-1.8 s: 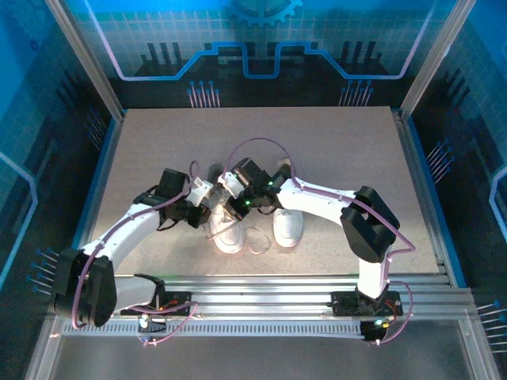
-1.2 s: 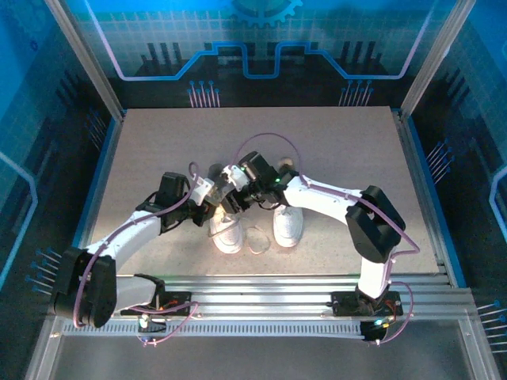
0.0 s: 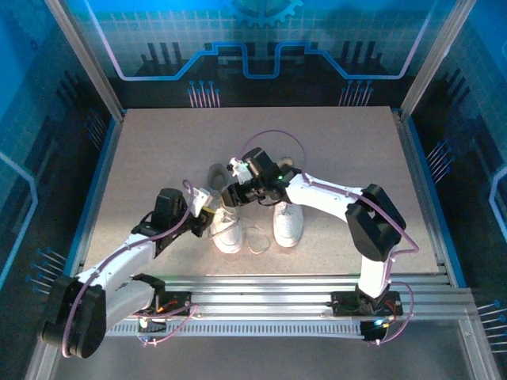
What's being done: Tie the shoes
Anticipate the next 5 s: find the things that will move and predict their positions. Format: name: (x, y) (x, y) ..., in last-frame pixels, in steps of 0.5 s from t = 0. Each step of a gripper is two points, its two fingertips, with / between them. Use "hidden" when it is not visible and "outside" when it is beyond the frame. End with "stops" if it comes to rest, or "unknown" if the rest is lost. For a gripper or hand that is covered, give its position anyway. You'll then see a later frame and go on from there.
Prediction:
white shoelace: (236, 226) (236, 226) (236, 225) (236, 225) (236, 224) (236, 221) (236, 218) (232, 213) (228, 209) stops
robot's left gripper: (213, 213)/(214, 213) (216, 204)/(216, 205) (218, 203)/(218, 203) (218, 205)/(218, 205) (218, 205)/(218, 205) (207, 200)/(217, 209) (205, 186)/(221, 198) (221, 179)/(221, 179) (191, 166)/(192, 166) (180, 160)/(181, 160) (179, 162)/(179, 162)
robot's right gripper: (223, 200)/(229, 198) (221, 199)/(227, 197) (221, 197)/(227, 196) (218, 195)/(225, 194) (219, 199)/(222, 199) (221, 187)/(221, 187) (220, 175)/(220, 175) (222, 184)/(228, 178) (251, 211)/(260, 200) (249, 218)/(255, 209) (254, 219)/(254, 219)

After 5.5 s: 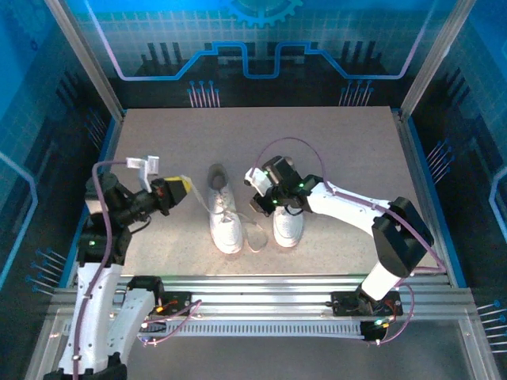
white shoelace: (226, 212) (233, 222) (233, 222) (233, 218) (232, 216) (233, 216) stops
robot's left gripper: (190, 180)/(190, 180) (200, 206)/(200, 206) (200, 203)/(200, 203) (201, 195)/(202, 195) (203, 193)/(203, 193) (212, 195)/(212, 195) (221, 198)/(221, 198) stops
robot's right gripper: (253, 203)/(255, 201) (216, 199)/(221, 191) (220, 206)/(223, 199) (221, 199)/(221, 199) (221, 196)/(221, 196) (224, 190)/(224, 190) (222, 193)/(222, 193) (220, 198)/(225, 192) (232, 192)/(234, 189) (228, 202)/(230, 198) (224, 203)/(226, 200)

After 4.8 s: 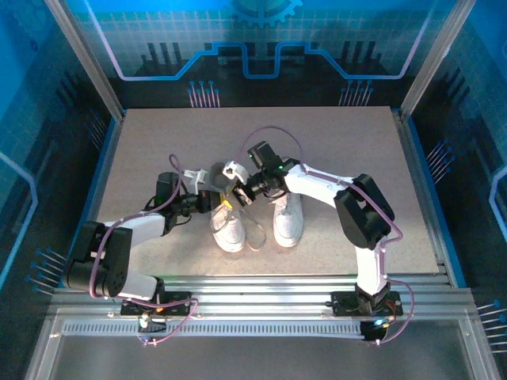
robot's left gripper: (224, 197)/(224, 197) (223, 197)/(223, 197) (218, 198)/(223, 198) (209, 193)/(218, 195) (208, 169)/(216, 170) (214, 172)/(221, 173) (214, 173)/(220, 174) (199, 173)/(207, 173) (201, 175)/(208, 180) (215, 175)/(220, 186) (218, 174)/(222, 186)
robot's right gripper: (226, 203)/(228, 199) (225, 203)/(225, 202) (230, 198)/(230, 198) (231, 197)/(231, 197) (230, 188)/(230, 188) (228, 182)/(228, 182) (225, 177)/(225, 177) (218, 182)/(218, 182) (220, 178)/(220, 178) stops

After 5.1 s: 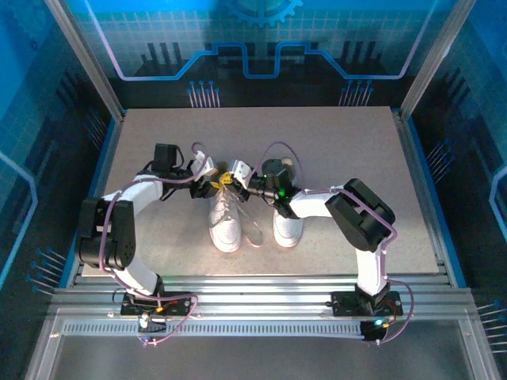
white shoelace: (234, 211) (234, 210) (233, 209) (232, 209) (231, 209) (229, 205) (226, 202) (223, 198) (219, 196) (215, 196) (219, 200)
robot's left gripper: (218, 173)/(222, 186) (221, 174)/(224, 185) (217, 180)/(217, 180) (207, 181)/(207, 181) (203, 177)/(203, 178) (189, 166)/(190, 166) (177, 155)/(177, 155) (162, 149)/(162, 149) (141, 149)/(141, 149) (114, 158)/(114, 158) (112, 163)/(123, 163)
robot's right gripper: (222, 179)/(222, 179) (222, 179)/(222, 179) (224, 179)/(226, 175) (243, 191)/(247, 181) (246, 212)/(251, 200) (238, 205)/(240, 200) (247, 202)/(247, 202) (254, 197)/(254, 197) (264, 195)/(264, 195) stops

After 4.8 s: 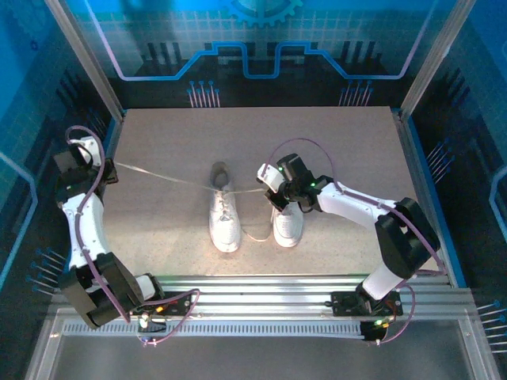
white sneaker: (288, 204) (288, 204) (288, 204) (288, 204) (288, 204) (288, 204) (288, 204) (283, 198) (279, 193) stops
white shoelace: (215, 197) (227, 205) (231, 206) (230, 203) (228, 201) (226, 200) (226, 200) (225, 200) (223, 201) (227, 205) (230, 206)
robot's left gripper: (105, 165)/(105, 165) (160, 167)/(174, 178) (204, 192)/(210, 207) (213, 193)/(213, 194) (196, 180)/(196, 180) (188, 181)/(188, 181) (191, 180)/(191, 180) (193, 187)/(193, 187) (207, 199)/(207, 199) (213, 201)/(219, 204) (193, 202)/(202, 215)
robot's right gripper: (268, 192)/(268, 192) (262, 188)/(262, 188) (259, 188)/(259, 188) (259, 189)/(259, 189) (263, 189)/(263, 189) (270, 193)/(270, 193) (275, 201)/(275, 201) (277, 197)/(279, 195) (242, 194)/(249, 186) (243, 192)/(251, 184) (259, 196)/(267, 187)

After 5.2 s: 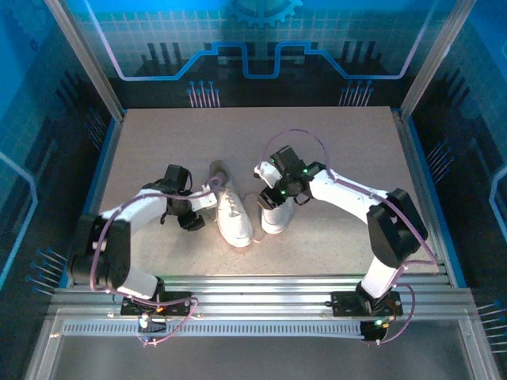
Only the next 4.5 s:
white sneaker: (230, 206) (230, 206) (230, 205) (230, 203) (232, 204) (234, 204) (230, 203) (219, 207) stops
white shoelace: (230, 207) (230, 205) (229, 203) (228, 202) (229, 201) (231, 203) (227, 202) (223, 203) stops
robot's left gripper: (195, 207)/(201, 222) (197, 212)/(197, 212) (181, 186)/(181, 186) (178, 180)/(178, 180) (183, 175)/(184, 175) (184, 185)/(184, 185) (182, 184)/(182, 184) (183, 183)/(183, 183) (178, 170)/(179, 170) (177, 164)/(178, 164)
robot's right gripper: (262, 201)/(270, 192) (258, 213)/(265, 203) (242, 234)/(248, 224) (227, 225)/(233, 214) (220, 181)/(230, 168) (247, 170)/(263, 166) (235, 169)/(249, 165) (215, 171)/(228, 166) (216, 183)/(225, 170) (199, 190)/(200, 183)

